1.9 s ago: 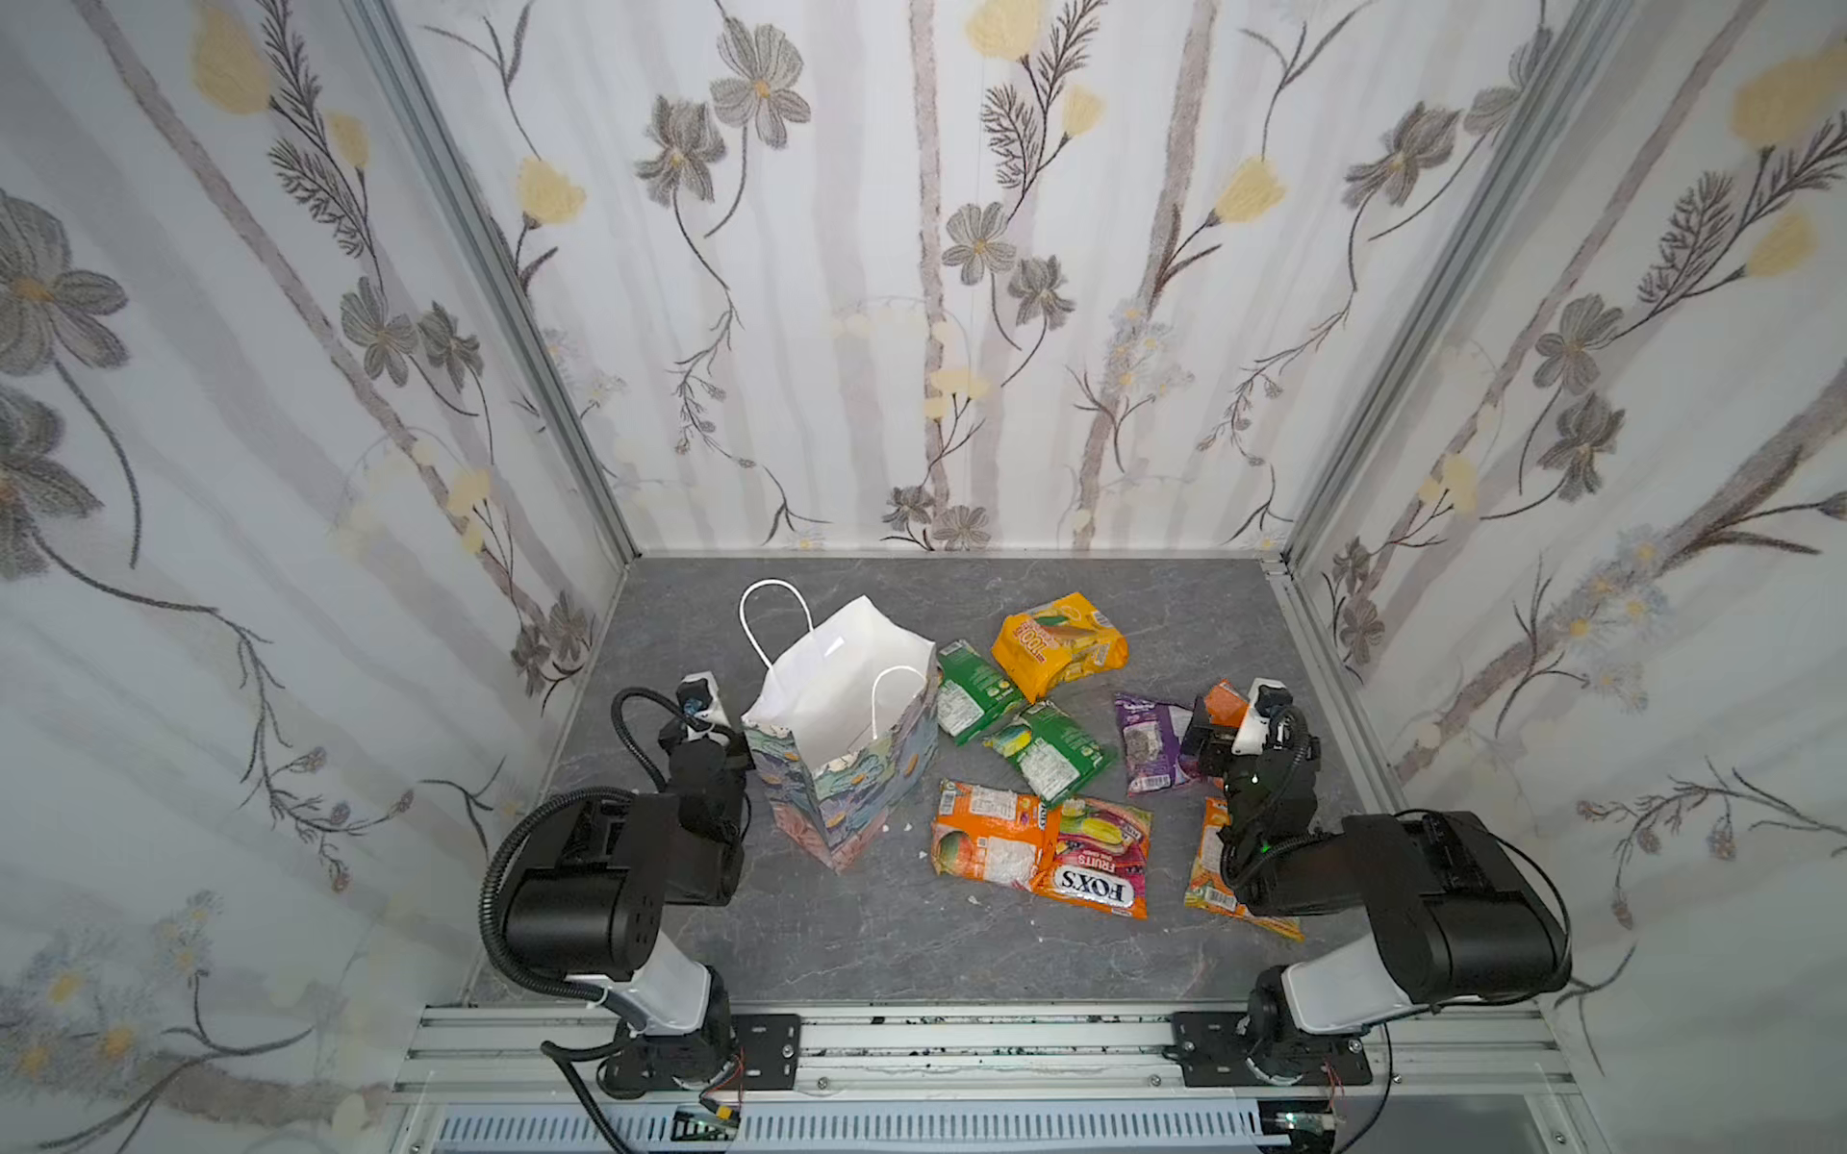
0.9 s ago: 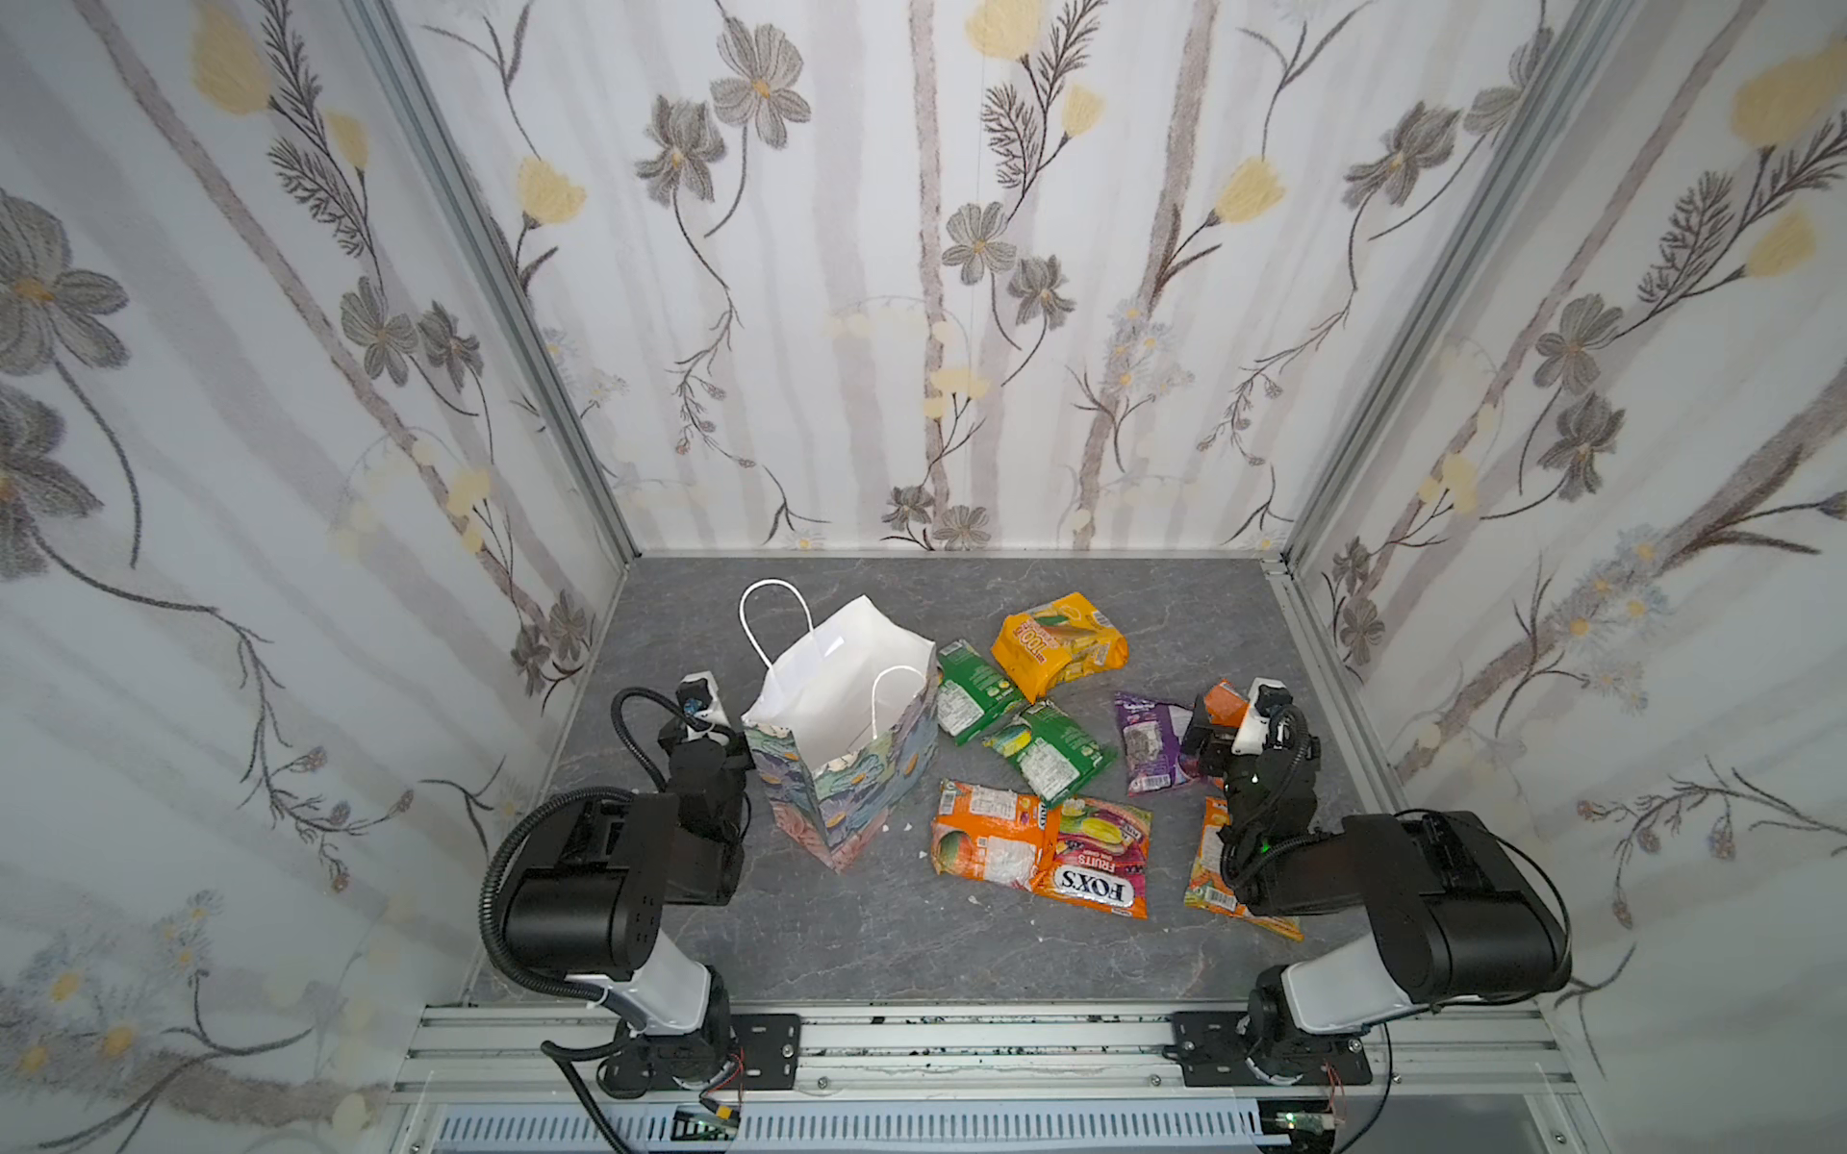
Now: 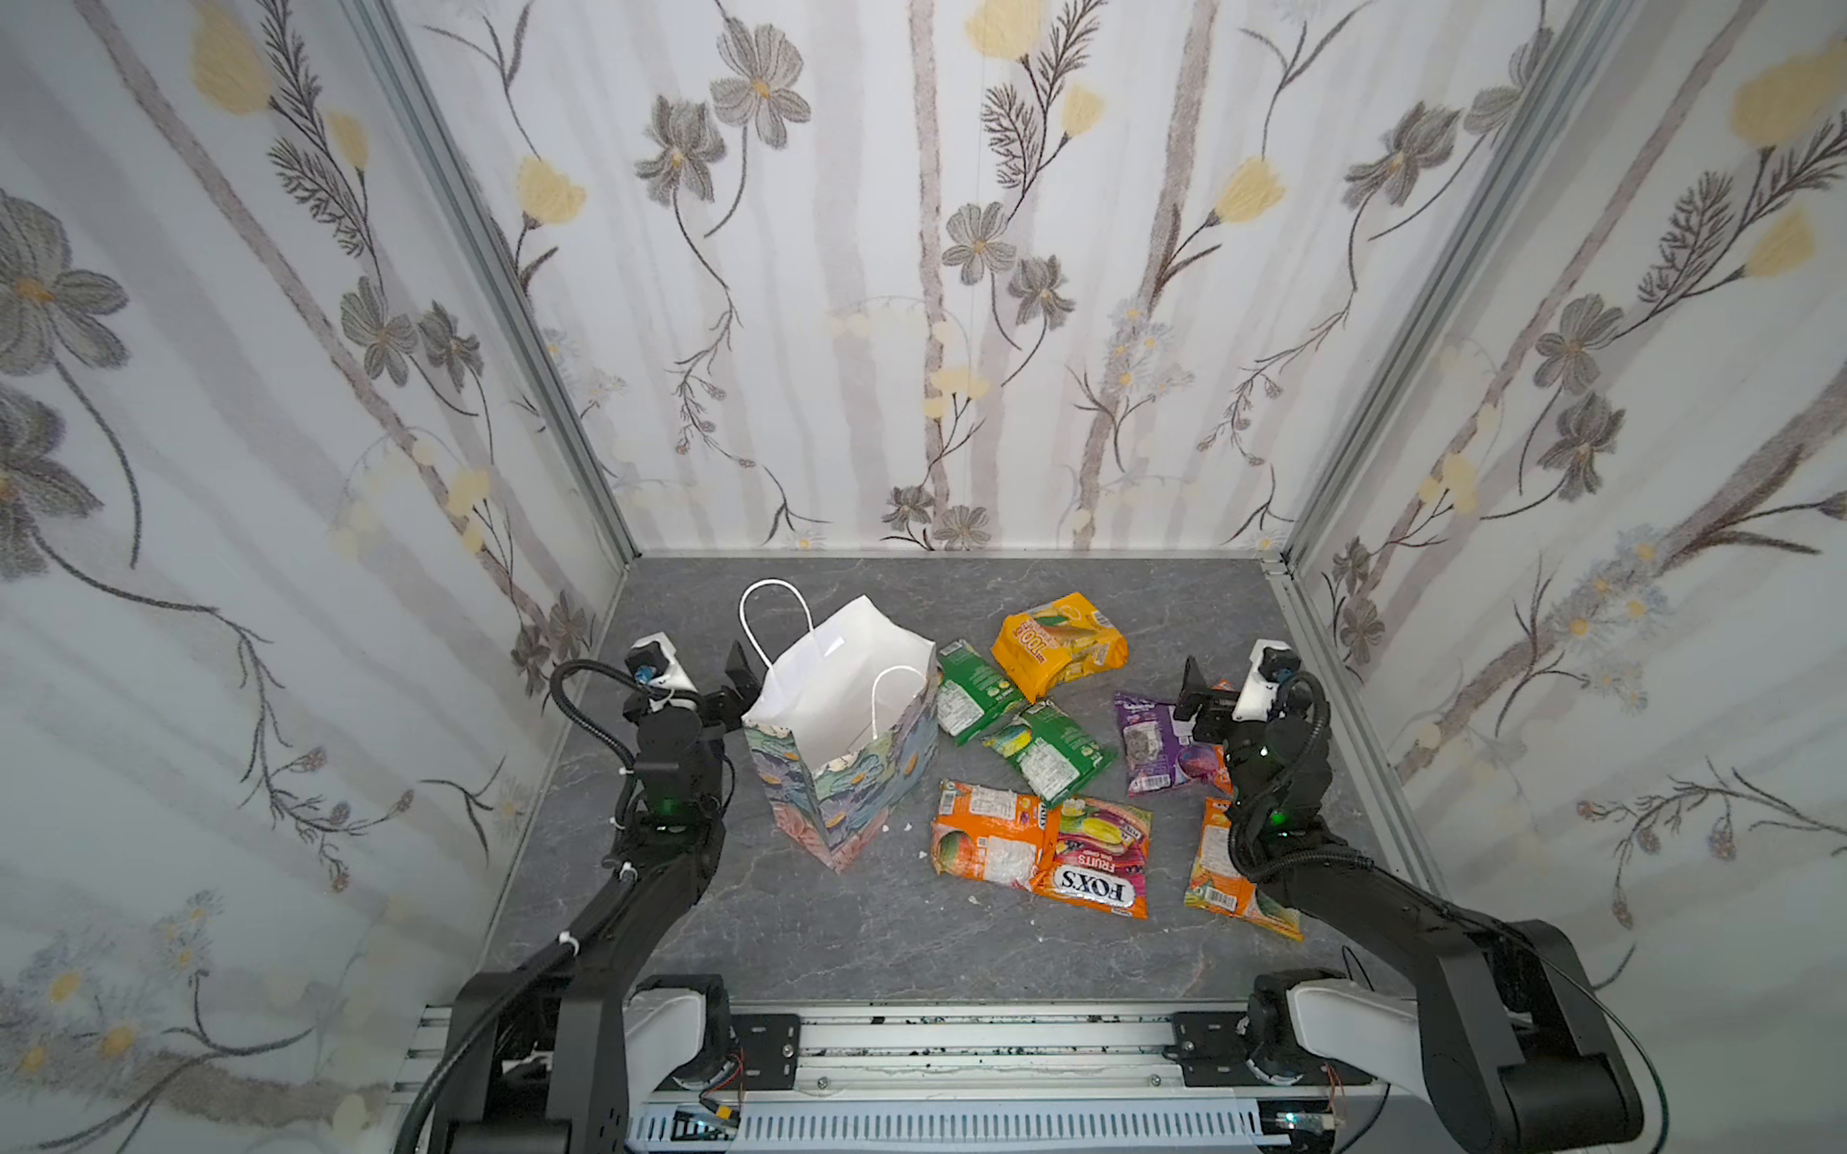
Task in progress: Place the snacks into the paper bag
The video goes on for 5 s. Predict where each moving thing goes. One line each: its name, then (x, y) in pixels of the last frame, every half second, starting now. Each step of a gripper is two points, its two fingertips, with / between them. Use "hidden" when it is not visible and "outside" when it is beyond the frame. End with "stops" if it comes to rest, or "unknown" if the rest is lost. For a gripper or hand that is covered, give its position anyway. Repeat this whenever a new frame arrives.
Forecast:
robot's left gripper: (653, 671)/(727, 645) (623, 674)/(700, 639) (719, 668)/(788, 668) (760, 698)/(810, 704) (726, 684)/(781, 677) (722, 688)/(773, 681) (716, 702)/(760, 695) stops
robot's right gripper: (1188, 659)/(1261, 666) (1020, 746)/(1062, 718) (929, 756)/(956, 733) (877, 712)/(900, 695) (890, 678)/(917, 663) (970, 683)/(1009, 670) (1052, 794)/(1098, 788) (1084, 824)/(1128, 830) (1066, 795)/(1106, 806) (1064, 792)/(1099, 803) (1066, 783)/(1097, 793)

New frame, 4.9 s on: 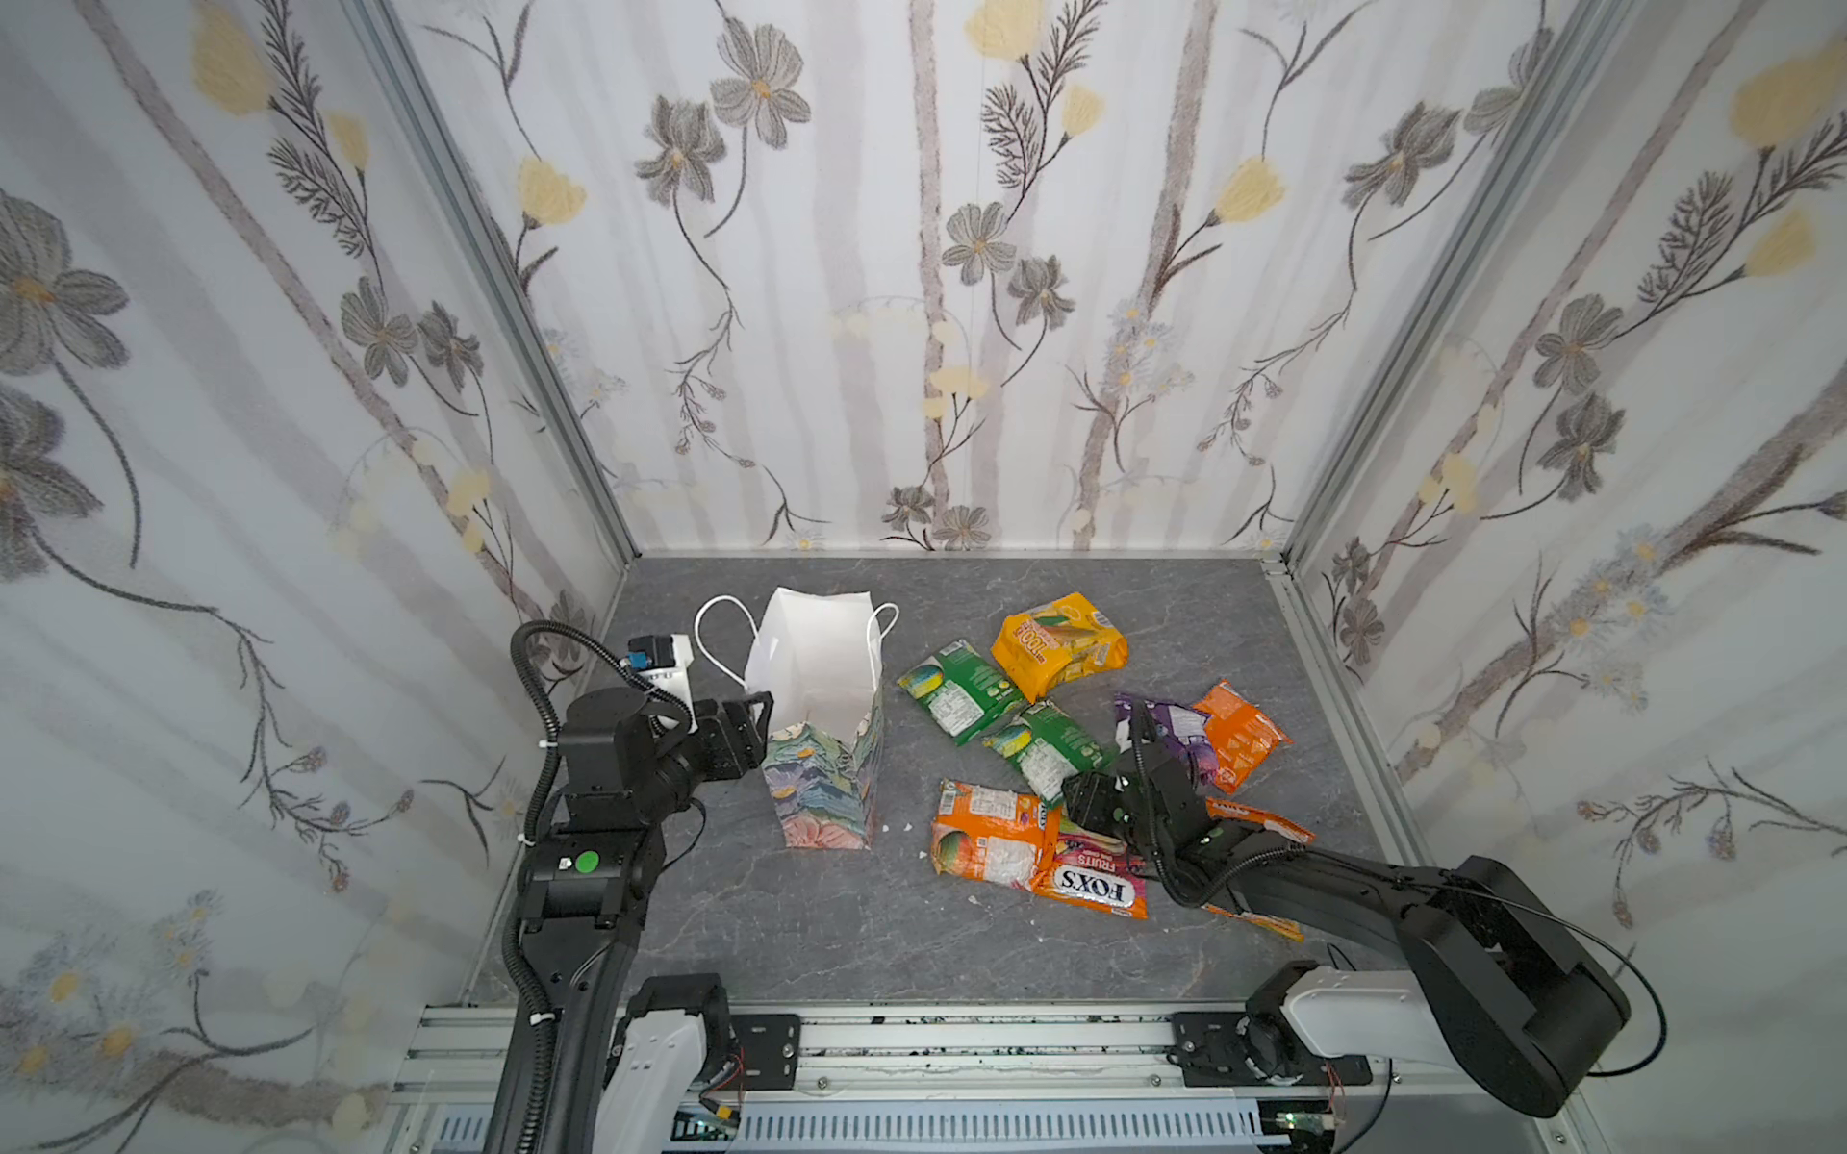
green snack packet: (1045, 750) (1045, 750) (1050, 745) (1059, 724) (1064, 674) (1040, 608) (981, 547) (905, 521) (836, 580) (810, 632) (808, 660)
robot's right gripper: (1063, 785)/(1096, 795) (1067, 785)/(1087, 792) (1071, 764)/(1071, 764) (1061, 719)/(1061, 719) (1056, 660)/(1056, 660) (1045, 581)/(1045, 581) (978, 526)/(978, 525) (903, 476)/(903, 476) (812, 547)/(812, 547) (799, 604)/(799, 604) (792, 636)/(792, 636)

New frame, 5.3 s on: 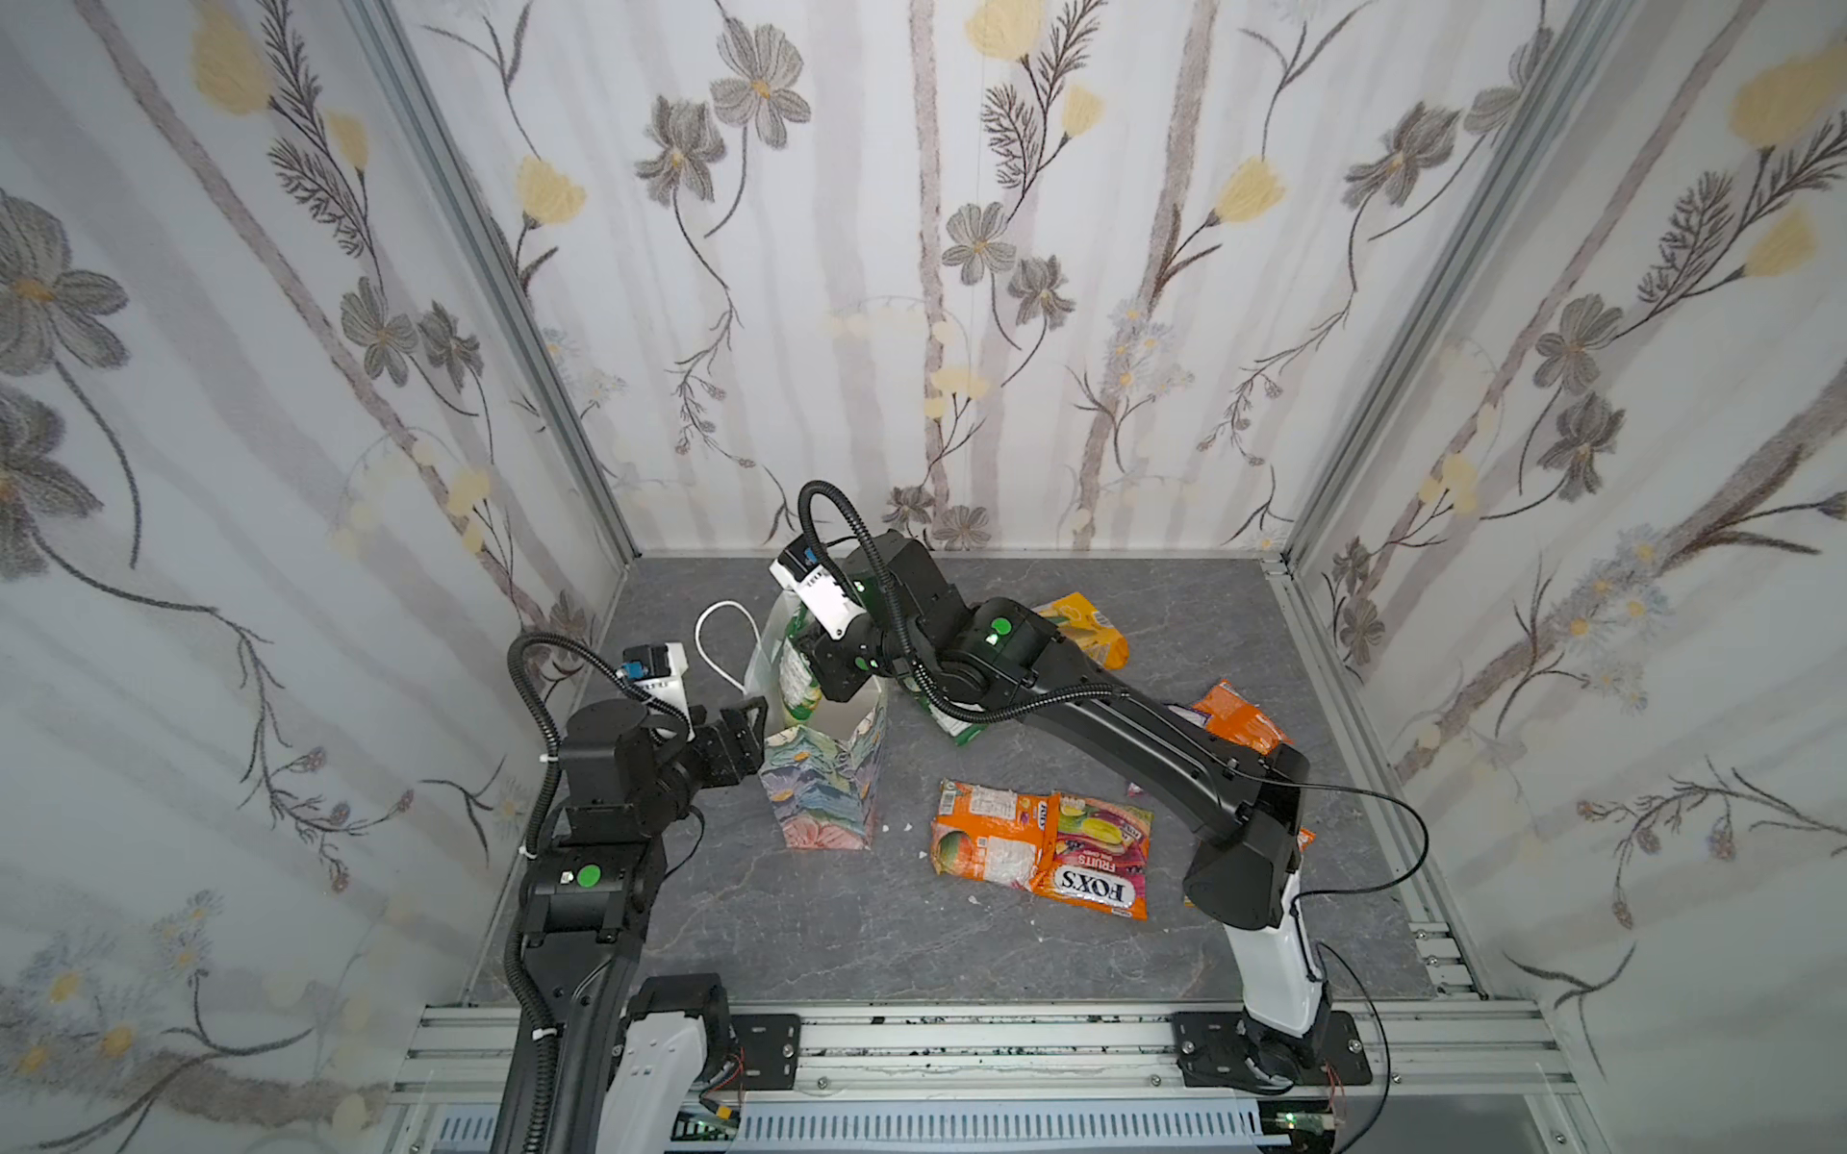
green snack packet: (808, 672) (822, 733) stops
robot's right gripper: (796, 641)/(796, 641) (786, 655)/(806, 636) (804, 639)/(828, 616) (961, 681)/(987, 663) (1042, 706)/(1064, 701) (1056, 800)/(1073, 797) (1049, 835)/(1067, 834) (1044, 833)/(1059, 833) (1046, 836)/(1048, 835) (1042, 823)/(1042, 823) (1015, 795)/(1015, 795)

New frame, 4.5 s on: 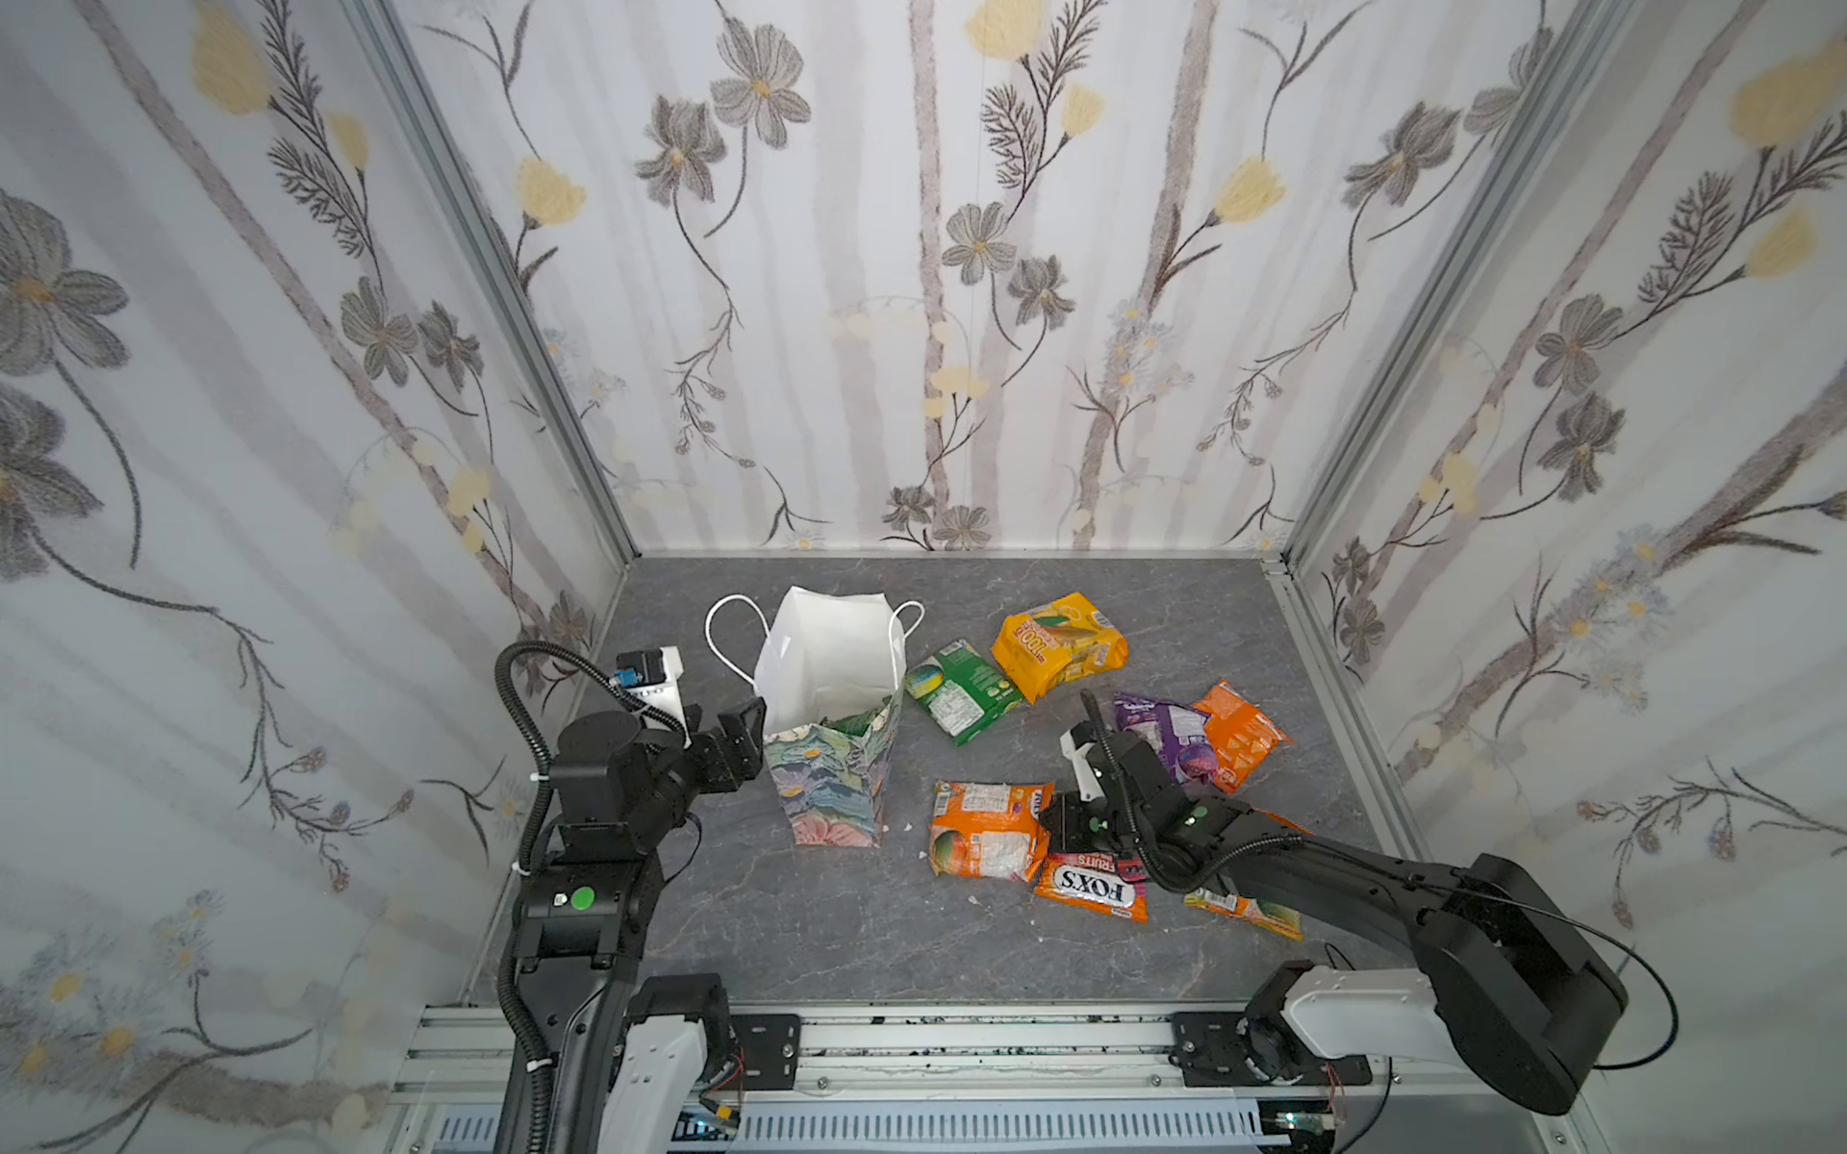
orange snack packet: (990, 831) (982, 803) (973, 775) (965, 742) (958, 690) (984, 785) (984, 785) (984, 785) (984, 785) (984, 785) (1002, 746)
robot's right gripper: (1040, 820)/(1040, 820) (1013, 793)/(1013, 793) (993, 764)/(993, 764) (984, 729)/(984, 729) (982, 668)/(982, 668) (978, 596)/(978, 596) (1027, 741)/(1064, 731) (1018, 743)/(1053, 742) (998, 736)/(1030, 737) (995, 735)/(1014, 736) (1003, 724)/(1003, 724)

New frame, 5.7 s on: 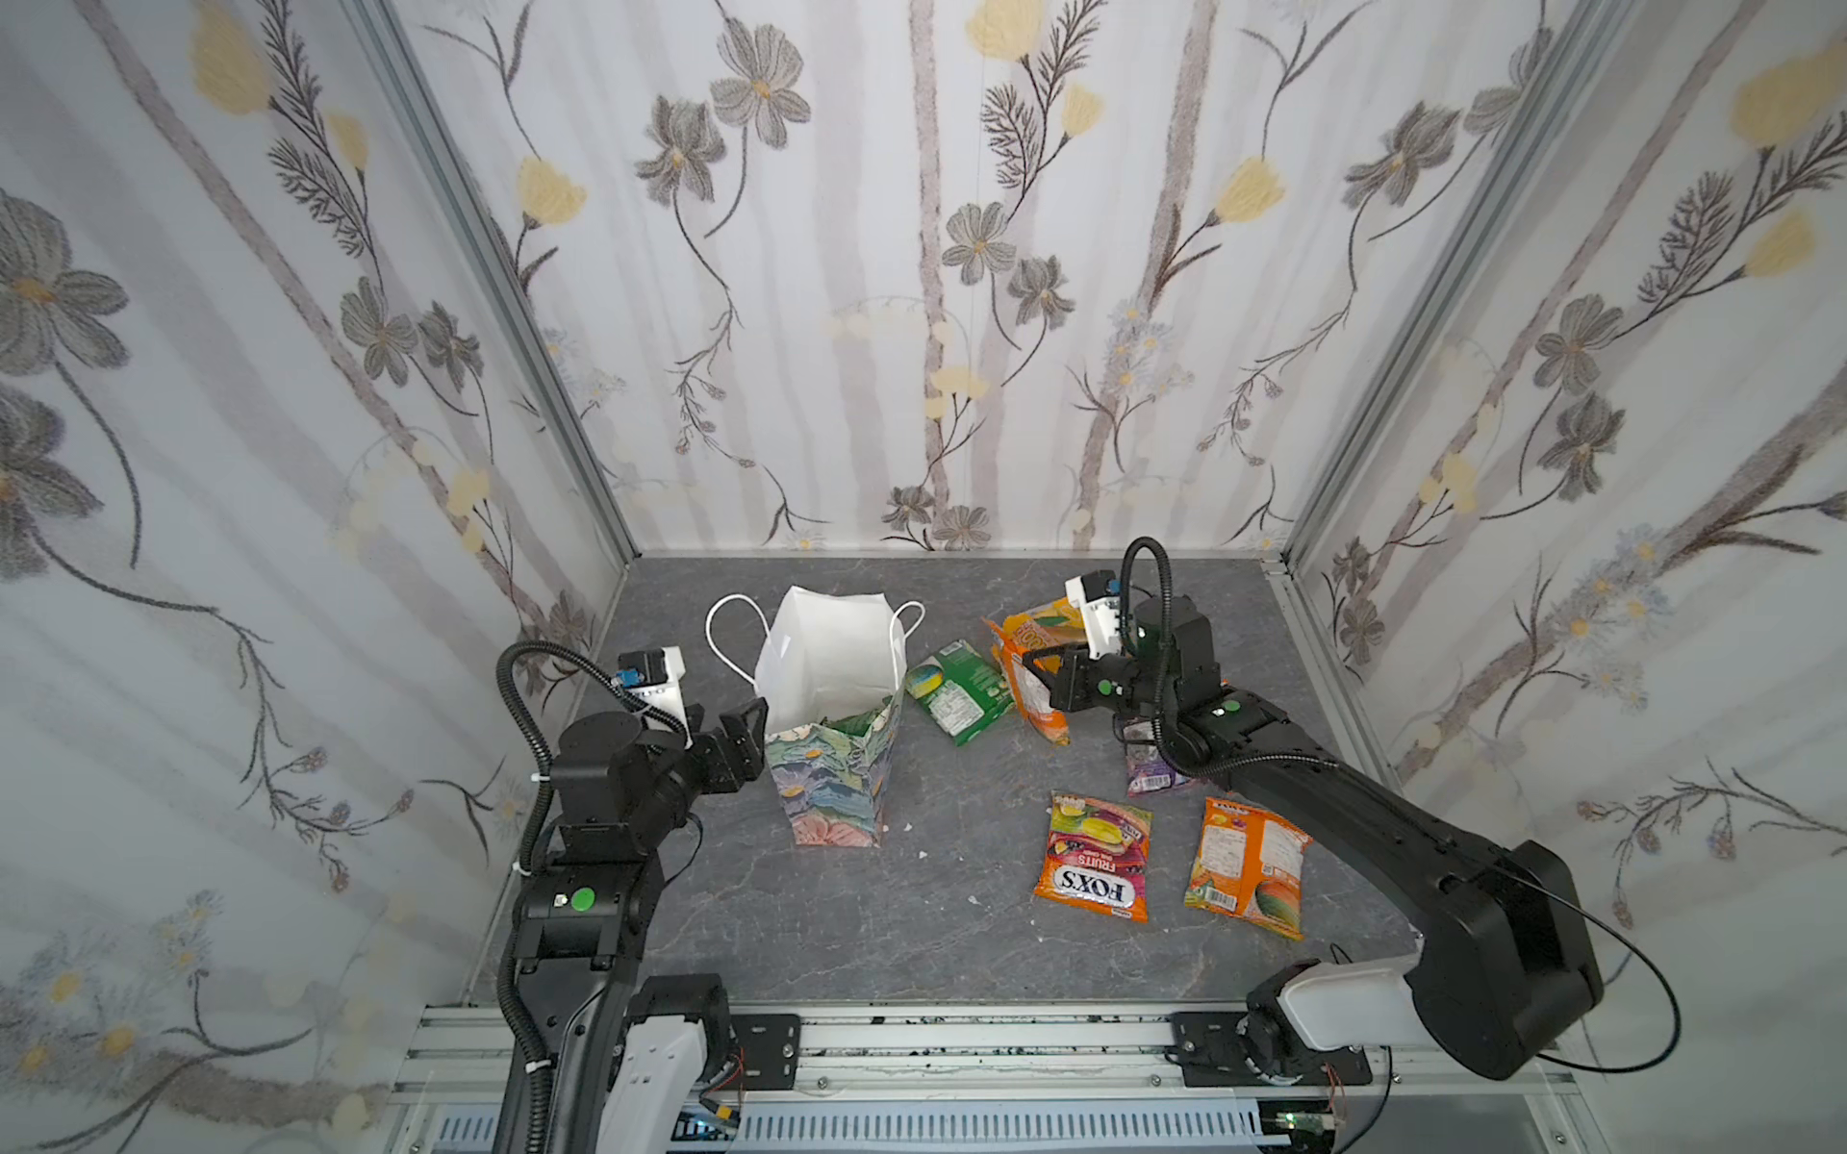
orange snack packet: (1033, 678) (1013, 623) (950, 554) (926, 528) (828, 574) (826, 610) hidden (834, 643) (832, 666) (827, 721) (825, 733)
robot's right gripper: (1021, 659)/(1022, 659) (1033, 591)/(1034, 591) (997, 527)/(997, 527) (923, 517)/(923, 517) (851, 552)/(851, 552) (835, 570)/(835, 569) (832, 586)/(832, 586) (847, 598)/(848, 598) (847, 614)/(847, 614) (824, 622)/(853, 613) (794, 618)/(831, 600)

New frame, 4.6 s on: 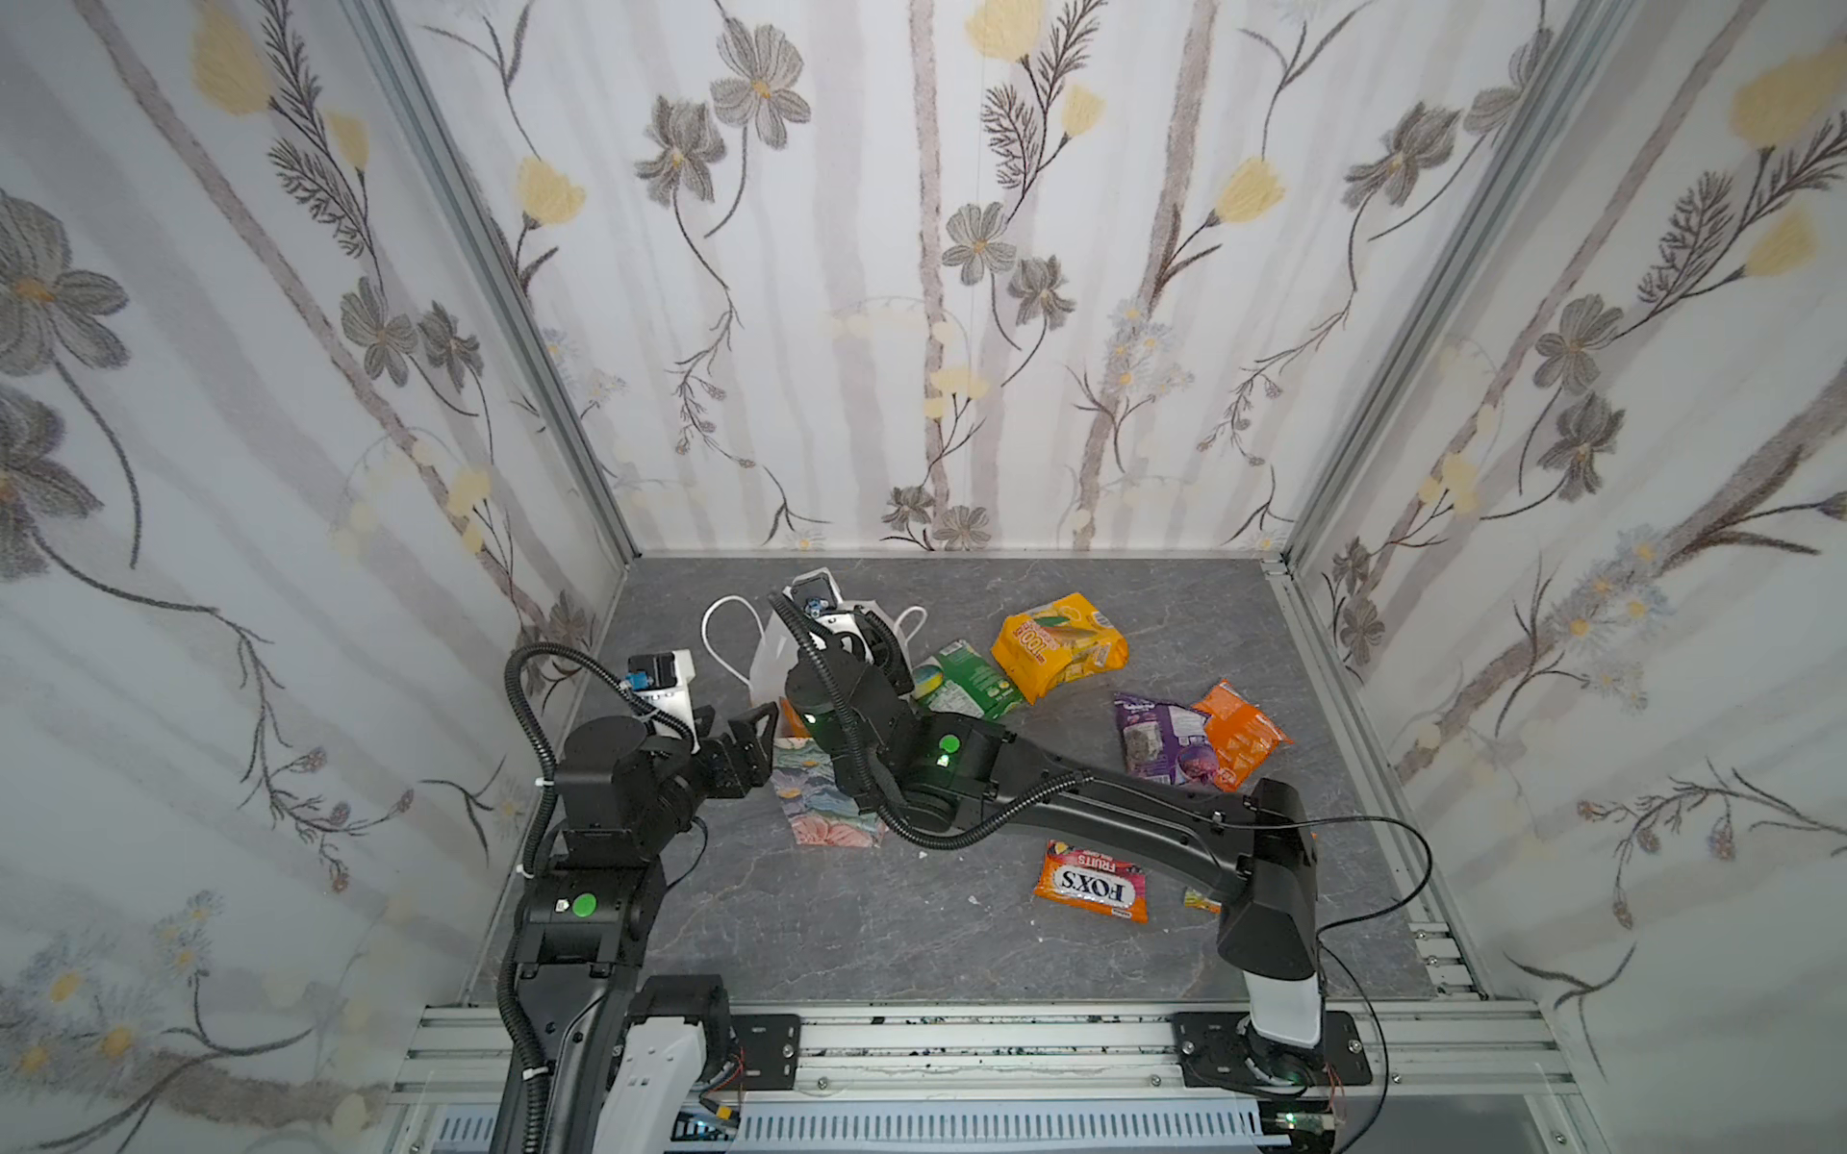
Fox's candy packet: (1094, 857) (1094, 857) (1094, 857) (1094, 857) (1094, 857) (1089, 855) (1068, 848) (1049, 845) stops
robot's right gripper: (823, 620)/(852, 611) (805, 618)/(848, 596) (941, 640)/(978, 620) (1012, 717)/(1051, 705) (1062, 805)/(1106, 797) (1073, 851)/(1120, 843) (1037, 851)/(1080, 844) (991, 818)/(1028, 811) (1074, 819)/(1111, 825) (1069, 809)/(1097, 819) (1057, 796)/(1079, 806)

